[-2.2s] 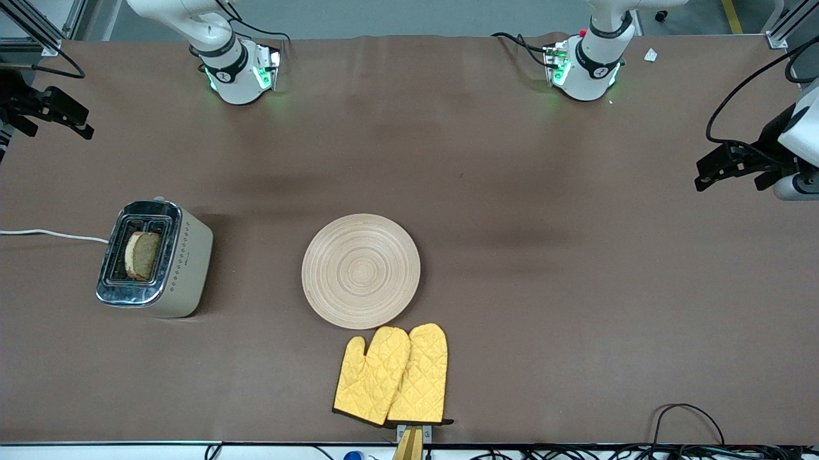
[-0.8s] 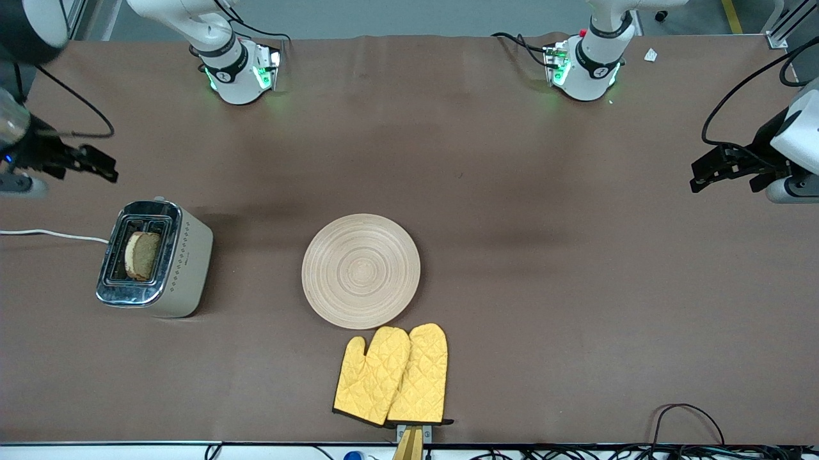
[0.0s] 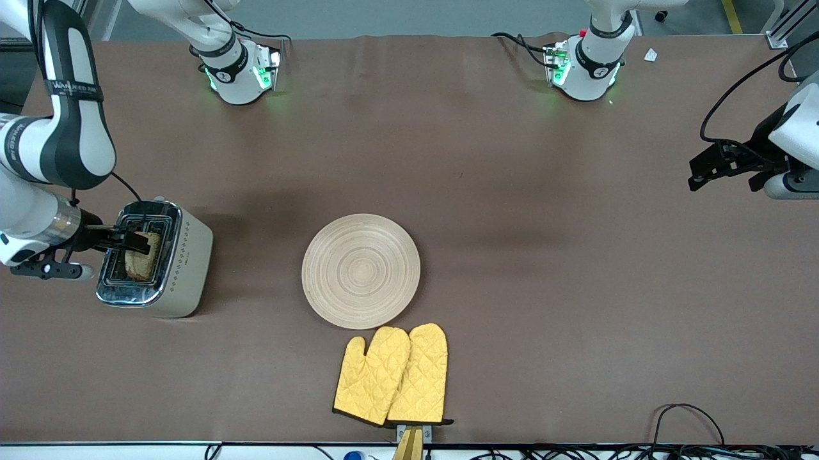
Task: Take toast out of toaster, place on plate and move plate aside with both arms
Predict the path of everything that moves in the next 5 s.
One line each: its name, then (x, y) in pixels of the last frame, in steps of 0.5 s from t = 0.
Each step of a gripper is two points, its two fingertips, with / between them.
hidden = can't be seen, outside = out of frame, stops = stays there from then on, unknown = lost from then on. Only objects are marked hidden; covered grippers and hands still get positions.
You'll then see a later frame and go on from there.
slice of toast: (142, 256) (142, 255) (140, 250) (135, 228) (199, 226) (282, 250) (309, 256) (337, 261) (346, 265) (337, 267) (337, 268)
robot's left gripper: (694, 186)/(749, 186) (690, 183)/(746, 184) (696, 180)/(751, 181) (696, 180)/(751, 180) (706, 174)/(761, 172) (699, 173)/(755, 172) (689, 171)/(746, 172) (688, 170)/(745, 171) (687, 169)/(744, 170) (677, 172)/(732, 174) (673, 171)/(728, 174)
robot's right gripper: (105, 247)/(144, 250) (124, 253)/(144, 254) (130, 249)/(135, 249) (107, 222)/(112, 222) (179, 222)/(184, 222) (271, 245)/(275, 246) (344, 246)/(347, 247) (340, 258)/(343, 259) (328, 261)/(331, 262) (311, 263)/(317, 264) (300, 261)/(321, 265)

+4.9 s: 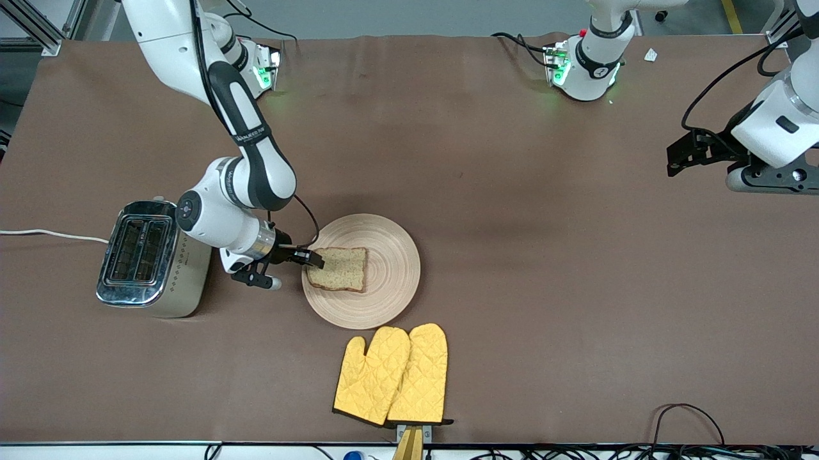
slice of toast: (337, 268) (337, 268) (337, 268) (337, 268) (337, 268) (337, 268) (336, 269) (336, 271) (336, 272) (356, 273) (412, 267)
round wooden plate: (361, 271) (361, 271) (361, 271) (361, 271) (361, 271) (361, 271) (360, 272) (359, 273) (359, 274) (378, 278) (435, 273)
robot's left gripper: (672, 171)/(727, 174) (673, 168)/(728, 171) (617, 172)/(659, 178) (538, 234)/(564, 234) (459, 260)/(482, 257) (408, 252)/(430, 248) (394, 254)/(416, 248) (394, 254)/(402, 252) (397, 257)/(401, 257) (417, 265)/(420, 265) (458, 261)/(459, 261)
robot's right gripper: (303, 261)/(321, 265) (278, 262)/(305, 268) (225, 253)/(256, 257) (151, 224)/(192, 224) (84, 191)/(131, 193) (28, 152)/(83, 154) (16, 135)/(71, 137) (18, 136)/(72, 137) (9, 136)/(64, 139) outside/(50, 138) (15, 131)/(69, 134)

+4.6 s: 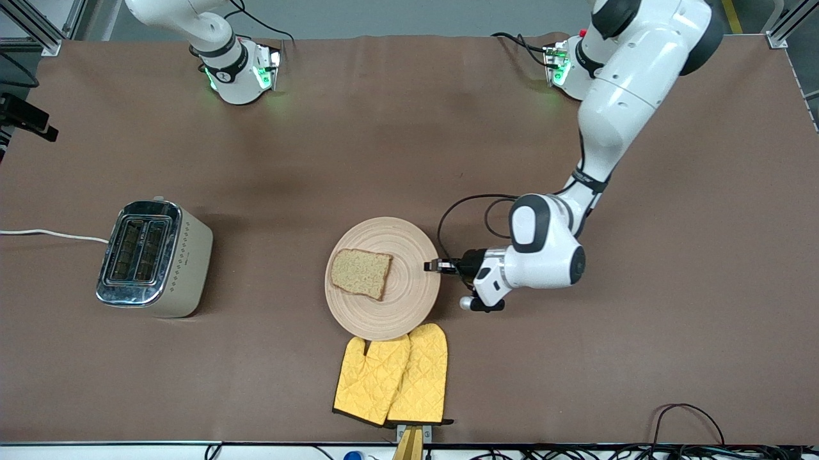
slice of toast: (361, 273) (427, 266) (493, 258) (554, 250) (560, 250) stops
round wooden plate: (383, 279) (450, 271) (517, 264) (580, 257) stops
robot's left gripper: (424, 266)/(426, 266) (473, 257)/(475, 258) (586, 251)/(587, 252) (624, 251)/(625, 251) (639, 255)/(642, 257) (694, 256)/(712, 267) (713, 254)/(749, 272) (723, 220)/(774, 241) (693, 184)/(753, 203) (710, 154)/(773, 166) (698, 147)/(759, 151)
robot's right gripper: (1, 132)/(54, 137) (18, 130)/(71, 133) (22, 126)/(76, 129) (16, 128)/(72, 132) (26, 140)/(78, 143) (36, 141)/(88, 143) (37, 142)/(89, 144) (31, 138)/(83, 141) stops

